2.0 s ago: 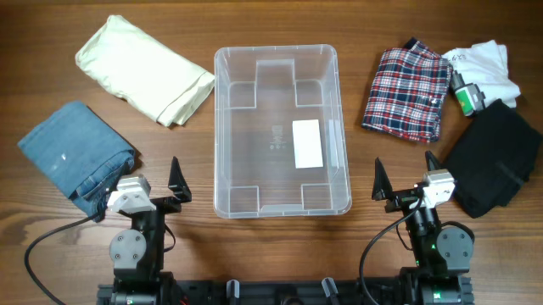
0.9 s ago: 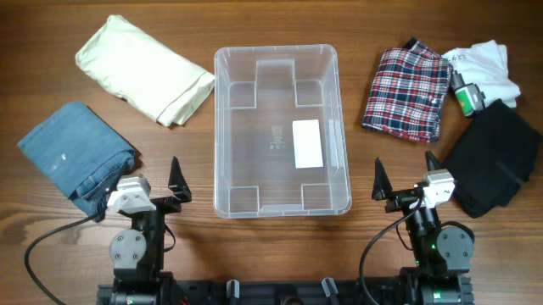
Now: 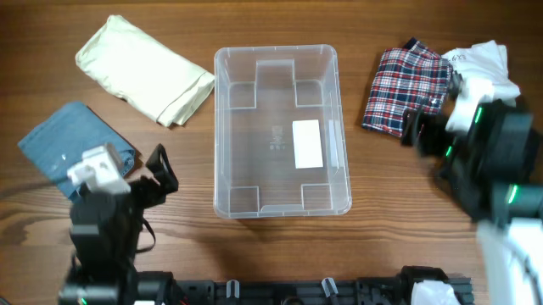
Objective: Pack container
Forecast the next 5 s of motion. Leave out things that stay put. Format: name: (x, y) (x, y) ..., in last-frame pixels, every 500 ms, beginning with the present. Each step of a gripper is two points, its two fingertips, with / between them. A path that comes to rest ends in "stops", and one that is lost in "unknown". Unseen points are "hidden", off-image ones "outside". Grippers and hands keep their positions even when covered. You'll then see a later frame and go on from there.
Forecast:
red plaid cloth: (407, 91) (407, 91) (406, 91) (367, 53) (273, 151) (279, 156) (280, 162) stops
robot's left gripper: (116, 162)/(163, 147) (107, 137)/(158, 119) (108, 140)/(158, 122) (77, 153)/(124, 123) (78, 156)/(125, 126) (81, 156)/(128, 126) (81, 157)/(128, 127) stops
robot's right gripper: (405, 115)/(456, 121) (418, 99)/(454, 113) (420, 99)/(421, 100) (371, 60)/(375, 57) (282, 147)/(282, 142) (291, 111)/(313, 71) (282, 151)/(282, 151) (289, 130)/(297, 123) outside (497, 153)/(522, 186) (510, 133)/(535, 164)

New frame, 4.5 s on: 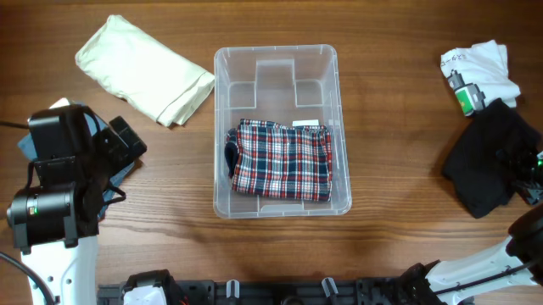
black folded garment: (492, 158) (486, 151) (479, 143) (441, 112) (353, 69) (291, 78) (280, 98) (279, 98) (276, 100) (277, 100) (285, 95)
white shirt with green print: (480, 76) (477, 72) (474, 68) stops
robot's right gripper: (497, 153)/(522, 186) (510, 133)/(535, 164) (489, 143)/(515, 171) (494, 96)/(496, 97) (359, 56)/(363, 54) (291, 61)/(292, 57) (250, 142)/(255, 103) (305, 79)/(307, 77) (288, 106)/(308, 87) (265, 106)/(265, 105) (258, 115)/(284, 88)

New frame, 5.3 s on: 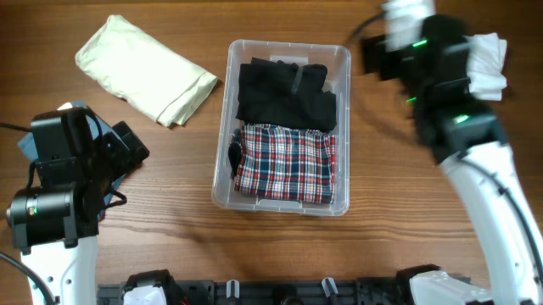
white shirt with green print: (473, 66) (473, 66) (473, 66) (459, 69) (377, 77) (293, 143) (284, 167) stops
robot's left gripper: (86, 166)/(133, 136) (87, 166)/(133, 137) (87, 166)/(134, 137) (90, 166)/(136, 136) (90, 166)/(136, 137) (90, 166)/(136, 137) (91, 168)/(137, 139) (91, 168)/(137, 139) (62, 173)/(105, 136) (24, 224)/(32, 178) (59, 177)/(74, 141)
robot's right gripper: (374, 34)/(431, 20) (494, 36)/(536, 52) (489, 69)/(522, 89) (466, 86)/(467, 86) (416, 50)/(418, 50) (299, 156)/(300, 153) (305, 150)/(333, 119) (278, 171)/(279, 169) (261, 155)/(292, 123) (313, 140)/(355, 114) (313, 139)/(355, 114)

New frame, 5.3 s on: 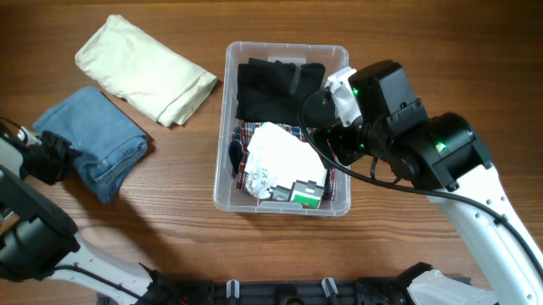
folded blue jeans: (93, 141) (122, 113) (209, 67) (294, 79) (283, 92) (278, 101) (276, 102) (276, 102) (276, 102) (276, 102) hidden
cream folded cloth: (144, 70) (144, 70) (144, 70) (144, 70) (144, 70) (144, 70) (144, 70) (144, 70) (147, 70) (143, 70) (231, 103)
robot's left gripper: (76, 154)/(76, 153) (60, 116)/(60, 115) (209, 70)/(210, 70) (275, 87)/(282, 84) (263, 51)/(282, 50) (275, 96)/(276, 96) (239, 88)/(270, 85) (98, 109)/(126, 77) (127, 93)/(141, 66) (130, 58)/(130, 58) (253, 120)/(254, 120)
robot's right gripper: (312, 139)/(355, 115) (338, 107)/(391, 92) (417, 93)/(478, 105) (404, 99)/(462, 108) (403, 99)/(461, 108) (402, 100)/(459, 109) (400, 100)/(457, 109) (392, 102)/(447, 108) (391, 103)/(446, 108) (389, 107)/(445, 108) (430, 98)/(481, 119)

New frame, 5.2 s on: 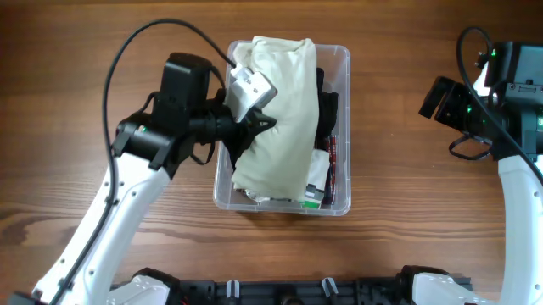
black folded garment: (286, 101) hidden hidden hidden hidden hidden (279, 103) (275, 104) stops
folded blue jeans: hidden (276, 102) (276, 102) (275, 103) (275, 104) (275, 104) (267, 108) (264, 110) stops
cream folded cloth: (276, 119) (295, 118) (296, 124) (295, 127) (295, 129) (294, 130) (282, 130) stops
robot's left gripper: (272, 120)/(273, 121) (295, 121)/(295, 122) (289, 115)/(290, 115) (245, 72)/(285, 87) (286, 94)/(286, 94) (279, 105)/(281, 104) (249, 109)/(280, 102) (157, 69)/(204, 57) (138, 128)/(189, 117) (142, 191)/(189, 180) (142, 191)/(189, 181)
robot's right gripper: (428, 99)/(478, 120) (427, 100)/(478, 120) (427, 100)/(477, 121) (427, 100)/(477, 121) (427, 100)/(477, 121) (427, 101)/(477, 121) (427, 101)/(477, 121) (358, 67)/(408, 61) (378, 100)/(434, 92) (379, 193)/(427, 193) (390, 178)/(444, 171)

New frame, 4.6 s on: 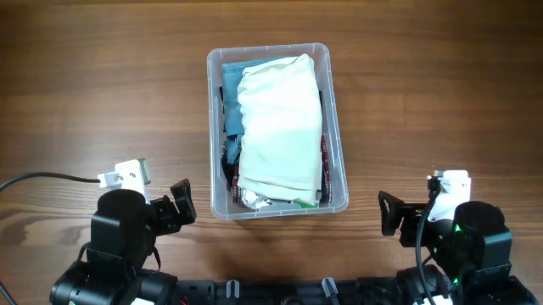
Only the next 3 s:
robot's left gripper: (142, 191)/(189, 181) (142, 191)/(189, 181) (142, 191)/(189, 181) (142, 191)/(189, 181) (126, 180)/(166, 164) (130, 166)/(168, 154) (130, 166)/(168, 154)
robot's right gripper: (379, 192)/(427, 193) (387, 174)/(442, 165) (366, 163)/(413, 153) stops

